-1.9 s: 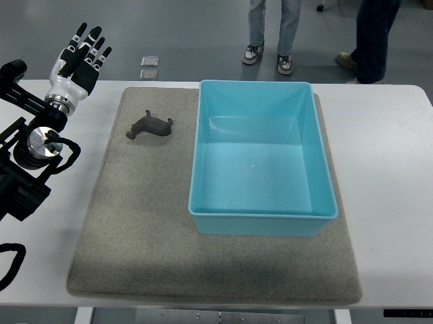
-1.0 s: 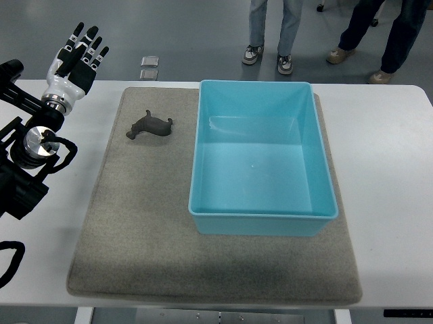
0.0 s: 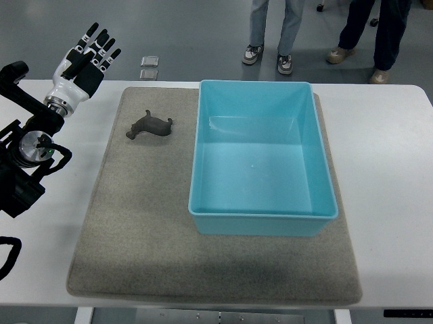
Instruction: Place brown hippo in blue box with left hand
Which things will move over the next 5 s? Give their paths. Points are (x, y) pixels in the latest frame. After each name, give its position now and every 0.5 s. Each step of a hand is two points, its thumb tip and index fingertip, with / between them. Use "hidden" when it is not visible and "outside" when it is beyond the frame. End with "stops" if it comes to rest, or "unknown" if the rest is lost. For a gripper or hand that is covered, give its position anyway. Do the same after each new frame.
brown toy hippo: (151, 126) (151, 126) (151, 126) (151, 126) (151, 126) (151, 126) (151, 126) (151, 126) (151, 126) (152, 126) (160, 83)
black and white robot hand: (107, 35)/(97, 24) (102, 21)/(88, 10) (118, 55)/(114, 28) (134, 90)/(140, 45) (143, 121)/(159, 76) (144, 135)/(160, 92) (145, 138)/(160, 104) (144, 137)/(159, 108) (143, 135)/(156, 114) (144, 132)/(156, 117) (150, 91)/(162, 73)

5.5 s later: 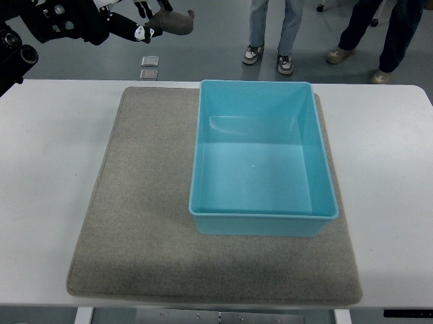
brown toy hippo: (170, 22) (210, 84) (249, 145) (273, 183) stops
black and white robot hand: (158, 32)/(171, 10) (198, 90)/(214, 72) (238, 148)/(256, 134) (258, 163)/(273, 145) (246, 114)/(249, 80) (234, 64)/(226, 14) (175, 23)/(152, 1) (129, 14)/(109, 4) (102, 12)/(83, 9) (101, 18)/(84, 16) (101, 22)/(85, 21)

